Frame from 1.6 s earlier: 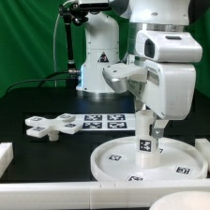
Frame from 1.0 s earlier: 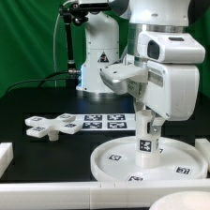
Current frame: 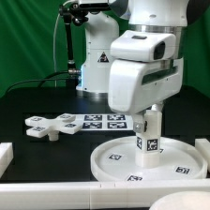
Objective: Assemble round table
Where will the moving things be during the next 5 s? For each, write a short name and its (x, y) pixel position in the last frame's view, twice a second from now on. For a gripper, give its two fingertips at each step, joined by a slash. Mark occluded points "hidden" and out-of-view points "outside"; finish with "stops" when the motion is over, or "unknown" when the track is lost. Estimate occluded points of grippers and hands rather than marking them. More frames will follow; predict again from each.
gripper: (142, 130)/(152, 124) (140, 128)/(160, 125) (138, 127)/(161, 127) (138, 125)/(159, 127) (143, 124)/(157, 129) (139, 122)/(170, 126) (134, 124)/(172, 124) (133, 127)/(170, 122) (136, 128)/(165, 120) (144, 133)/(157, 123) (149, 134)/(149, 123)

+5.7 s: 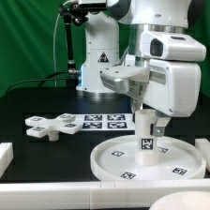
gripper: (156, 135)/(139, 123) (151, 133)/(140, 126) (144, 132)/(144, 125) (139, 129)/(153, 124) (134, 129)/(156, 123) (114, 107)/(138, 102) (113, 109)/(137, 103) (66, 108)/(96, 102) (55, 108)/(86, 103) (30, 113)/(62, 107) (28, 116)/(60, 114)

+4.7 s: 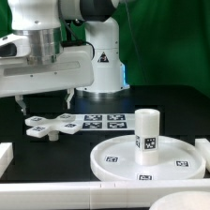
white cross-shaped table base: (53, 126) (53, 126) (53, 126) (53, 126) (53, 126) (53, 126) (53, 126) (54, 125) (66, 121) (117, 83) (130, 84)
gripper: (30, 113)/(62, 108) (29, 117)/(61, 114) (35, 118)/(66, 115) (36, 122)/(66, 118) (37, 125)/(67, 121) (37, 127)/(67, 123) (37, 128)/(67, 124) (42, 128)/(62, 125) (57, 122)/(78, 119) (102, 87)/(125, 84) (105, 85)/(129, 83)

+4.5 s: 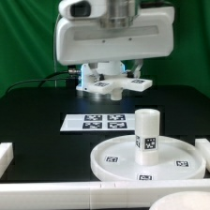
white cross-shaped table base: (117, 83) (130, 84) (143, 84) (149, 89) (148, 96) (147, 101) (147, 104) (147, 104) (147, 104) (148, 104) (151, 104)
gripper: (102, 87)/(125, 84) (105, 85)/(129, 83) (128, 85)/(153, 81) (135, 88)/(160, 84) (134, 97)/(158, 93) (134, 101)/(157, 98) (134, 105)/(157, 102) (134, 105)/(157, 101) (134, 105)/(158, 102) (137, 103)/(163, 105) (141, 103)/(159, 107)

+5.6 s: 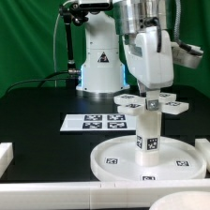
gripper: (148, 103)/(153, 108) (150, 102)/(150, 109) (150, 98)/(150, 107) (152, 84)/(155, 91) (147, 84)/(173, 86) (142, 87)/(177, 85) (138, 88)/(177, 83) (142, 90)/(174, 83) (147, 92)/(167, 84) (150, 98)/(155, 89) (146, 106)/(151, 96)

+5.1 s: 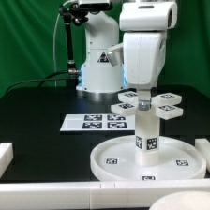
gripper: (145, 108)/(151, 97) (145, 110)/(150, 99) (143, 108)/(147, 101) (141, 108)/(149, 101) (136, 106)/(157, 102) (135, 104)/(161, 103) (135, 104)/(161, 105) (141, 104)/(157, 107) (148, 103)/(151, 109) (152, 103)/(148, 110) (155, 84)/(155, 91)

